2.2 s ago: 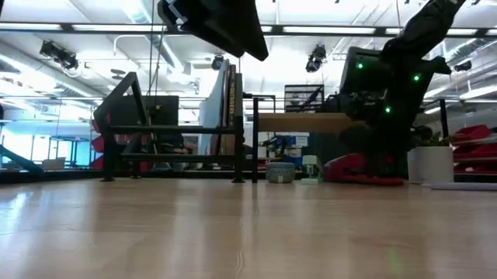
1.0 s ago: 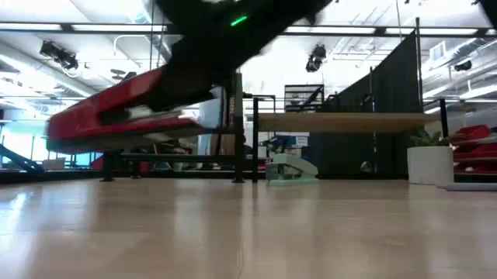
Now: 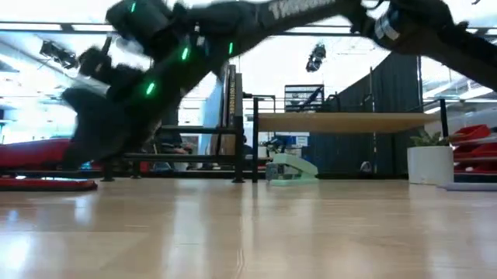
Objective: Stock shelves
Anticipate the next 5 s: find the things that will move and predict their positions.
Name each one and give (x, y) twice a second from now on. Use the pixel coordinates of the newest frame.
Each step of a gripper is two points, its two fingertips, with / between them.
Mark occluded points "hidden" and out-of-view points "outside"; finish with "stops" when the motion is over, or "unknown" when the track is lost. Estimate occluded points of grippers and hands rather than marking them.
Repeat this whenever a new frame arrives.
mint green stapler: (293, 170) (293, 170) (293, 170) (293, 170) (319, 170) (325, 170) (325, 170) (315, 150) (262, 127) (171, 144) (80, 160)
right gripper: (61, 167)/(81, 164) (227, 121)/(234, 118) (290, 129)/(284, 124) (288, 162)/(274, 152) (370, 151)/(334, 152) (370, 143)/(360, 142) (350, 160)/(352, 157) (328, 151)/(335, 148) (271, 122)/(281, 122) (167, 133)/(185, 135) (64, 144)/(89, 148)

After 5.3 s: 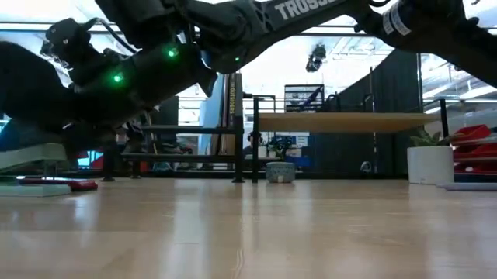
small grey patterned pot: (280, 172) (280, 172) (280, 172) (280, 172) (280, 172) (280, 172) (280, 172) (277, 172) (271, 165) (212, 124) (58, 66)
right gripper: (2, 151)/(31, 157) (135, 146)/(154, 148) (268, 141)/(277, 140) (357, 144)/(361, 141) (282, 174)/(302, 173) (270, 180)/(296, 178) (267, 173)/(290, 173) (262, 169)/(285, 170) (258, 166)/(277, 167) (195, 118)/(223, 122) (17, 73)/(72, 81)

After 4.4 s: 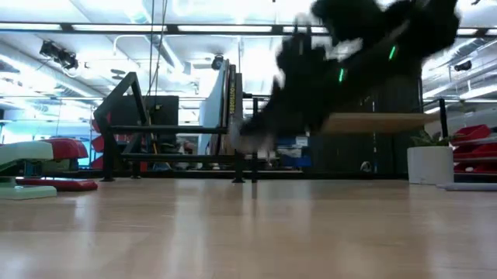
small grey patterned pot: (251, 138) (58, 66) hidden hidden hidden hidden hidden hidden hidden hidden hidden
right gripper: (238, 132)/(259, 135) (19, 62)/(78, 71) (9, 119)/(50, 122) (0, 143)/(30, 144) (55, 75)/(101, 86) (305, 116)/(337, 109) (404, 87)/(402, 78) (426, 141)/(460, 140) (424, 171)/(469, 169) (420, 177)/(461, 175) (411, 182)/(451, 179)

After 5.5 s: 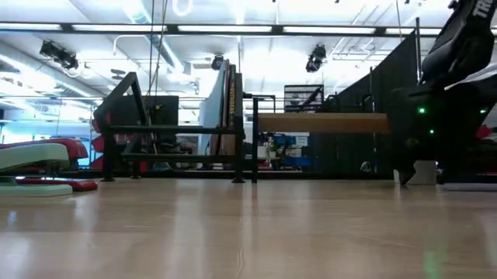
plant in white pot: (415, 160) (405, 161) (395, 161) (387, 161) (386, 161) (381, 161) (372, 162) (365, 162) (364, 162) (360, 162) (348, 162)
right gripper: (402, 186)/(441, 183) (398, 185)/(436, 183) (393, 184)/(430, 183) (388, 182)/(423, 183) (379, 180)/(412, 180) (373, 181)/(404, 179) (371, 183)/(396, 179) (371, 183)/(393, 180) (364, 183)/(391, 181) (347, 182)/(377, 180) (337, 181)/(365, 180)

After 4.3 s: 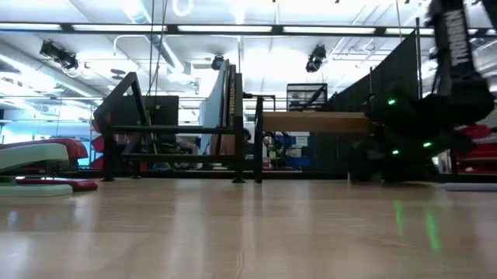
plant in white pot: (364, 162) (353, 162) (341, 162) (331, 162) stops
right gripper: (352, 182)/(382, 181) (341, 182)/(370, 180) (330, 181)/(358, 180) (321, 180)/(348, 179) (319, 177)/(346, 176) (317, 173)/(344, 173) (316, 175)/(344, 175) (316, 177)/(344, 177) (321, 178)/(344, 178) (322, 179)/(343, 179) (313, 176)/(344, 177)

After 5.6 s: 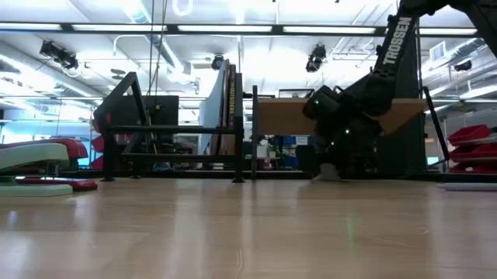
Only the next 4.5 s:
right gripper: (312, 176)/(343, 177) (316, 177)/(344, 177) (314, 174)/(341, 173) (312, 171)/(339, 171) (313, 173)/(339, 173) (319, 178)/(341, 176) (321, 183)/(341, 179) (351, 142)/(366, 140) (342, 101)/(351, 101) (295, 108)/(300, 108)

